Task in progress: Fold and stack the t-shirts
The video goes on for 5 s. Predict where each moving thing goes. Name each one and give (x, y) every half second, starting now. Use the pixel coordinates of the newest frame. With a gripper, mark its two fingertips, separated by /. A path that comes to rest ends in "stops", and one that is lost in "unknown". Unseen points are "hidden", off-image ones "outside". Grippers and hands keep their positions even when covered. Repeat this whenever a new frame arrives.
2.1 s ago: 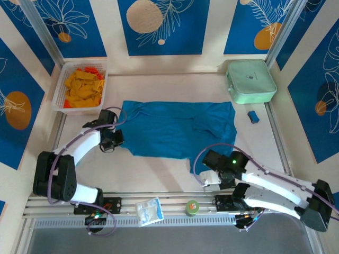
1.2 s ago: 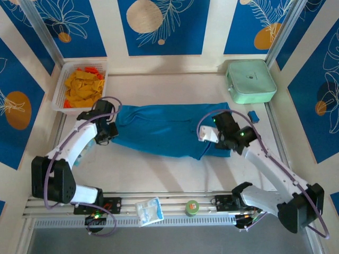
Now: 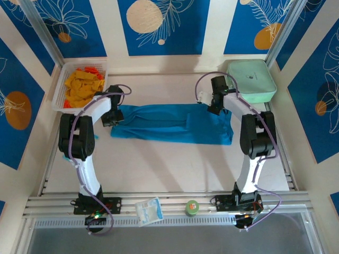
teal blue t-shirt: (173, 123) (173, 123) (173, 123) (173, 123) (173, 123) (173, 123) (172, 122) (165, 125) (167, 132) (169, 137) (169, 136)
robot's left gripper: (113, 125)/(113, 125) (108, 127)/(114, 125) (101, 116)/(116, 112) (120, 127)/(120, 127) (121, 119)/(121, 119) (124, 104)/(125, 104) (128, 117)/(129, 117) (134, 147)/(135, 147) (153, 168)/(154, 168) (140, 155)/(142, 154) (148, 164)/(149, 164)
robot's right gripper: (214, 106)/(214, 106) (214, 110)/(218, 105) (223, 101)/(231, 99) (223, 122)/(223, 122) (221, 127)/(222, 127) (216, 138)/(216, 138) (211, 129)/(211, 129) (198, 105)/(198, 105) (191, 97)/(191, 97) (199, 104)/(199, 104) (190, 120)/(190, 120)

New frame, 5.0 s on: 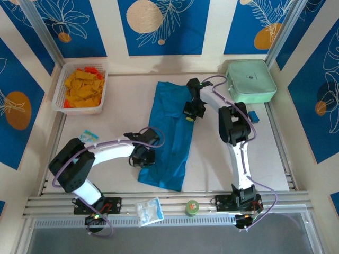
robot's left gripper: (148, 164)/(149, 164) (154, 165)/(155, 165) (149, 160)/(154, 160) (152, 113)/(172, 118) (152, 90)/(165, 113) (153, 146)/(144, 165) (148, 163)/(136, 181) (146, 165)/(135, 184) (146, 173)/(138, 185) (150, 175)/(143, 184) (151, 173)/(145, 182)
robot's right gripper: (190, 120)/(190, 120) (187, 111)/(187, 111) (187, 111)/(187, 111) (199, 77)/(211, 76) (203, 124)/(213, 105) (198, 168)/(192, 152) (196, 179)/(190, 169) (192, 183)/(187, 175) (190, 182)/(188, 176) stops

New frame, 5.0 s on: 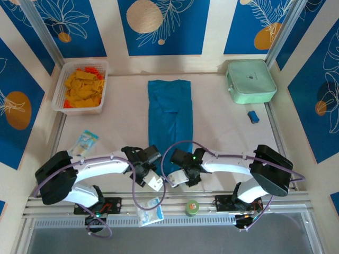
teal blue t-shirt: (169, 131) (169, 131) (169, 132) (170, 129) (171, 125) (172, 122) (172, 120) stops
robot's left gripper: (151, 173)/(145, 181) (151, 175)/(145, 182) (149, 177)/(149, 178) (150, 172)/(150, 172) (152, 161)/(151, 161) (154, 134)/(154, 135) (156, 125)/(156, 125) (156, 116)/(155, 125) (151, 94)/(154, 108) (130, 76)/(145, 96) (148, 125)/(145, 146)
robot's right gripper: (189, 180)/(188, 177) (189, 180)/(188, 177) (189, 178)/(189, 178) (190, 180)/(190, 179) (192, 168)/(191, 168) (190, 137)/(190, 137) (188, 126)/(188, 126) (188, 123)/(189, 117) (190, 111)/(195, 101) (196, 124)/(200, 106) (200, 160)/(192, 143)

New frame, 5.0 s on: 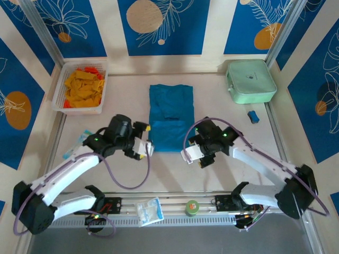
teal blue t-shirt: (172, 119) (172, 119) (172, 119) (172, 119) (172, 119) (173, 121) (174, 126) (174, 132) (175, 140) (174, 139) (174, 136)
robot's left gripper: (149, 130)/(144, 150) (153, 141)/(146, 156) (154, 143)/(149, 154) (155, 146)/(150, 156) (155, 147)/(152, 154) (157, 145)/(156, 146) (153, 145)/(153, 145) (149, 152)/(149, 153) (148, 149)/(148, 149) (152, 133)/(152, 134) (162, 117)/(162, 117)
robot's right gripper: (200, 161)/(193, 145) (199, 157)/(192, 146) (196, 154)/(191, 145) (196, 154)/(191, 147) (194, 153)/(192, 149) (192, 150)/(192, 150) (194, 151)/(194, 151) (195, 164)/(195, 164) (197, 165)/(197, 165) (197, 148)/(197, 148) (198, 136)/(198, 136)

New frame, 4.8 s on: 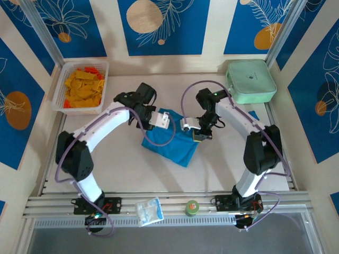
teal blue t-shirt: (174, 138) (174, 134) (174, 128) (173, 123) (171, 117) (169, 114) (169, 114) (169, 114) (169, 113) (168, 112) (169, 109)
robot's left gripper: (155, 123)/(155, 124) (165, 112)/(165, 112) (164, 109)/(164, 109) (161, 108)/(161, 108) (156, 97)/(158, 105) (138, 73)/(150, 86) (115, 68)/(137, 76) (133, 111)/(149, 116) (142, 114)/(154, 117) (148, 118)/(155, 119) (148, 117)/(155, 118)
robot's right gripper: (196, 140)/(196, 140) (198, 132)/(198, 131) (199, 121)/(199, 121) (195, 111)/(195, 111) (192, 108)/(197, 102) (198, 88)/(208, 85) (211, 98)/(222, 99) (195, 122)/(205, 125) (184, 121)/(193, 124) (186, 120)/(188, 120) (186, 113)/(192, 113)

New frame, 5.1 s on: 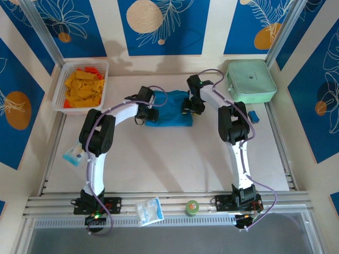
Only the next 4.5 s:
teal blue t-shirt: (169, 108) (169, 108) (169, 106) (169, 95) (168, 87) stops
robot's left gripper: (146, 116)/(155, 118) (143, 114)/(154, 116) (148, 120)/(152, 120) (152, 104)/(155, 104) (148, 98)/(153, 98) (144, 95)/(155, 98) (128, 59)/(147, 64) (102, 91)/(124, 95) (100, 128)/(120, 131) (100, 124)/(118, 126)
robot's right gripper: (186, 113)/(194, 114) (189, 115)/(198, 116) (189, 121)/(189, 121) (187, 105)/(188, 105) (187, 98)/(187, 98) (184, 96)/(192, 99) (193, 76)/(210, 81) (215, 107)/(234, 110) (216, 129)/(234, 129) (211, 125)/(228, 123)

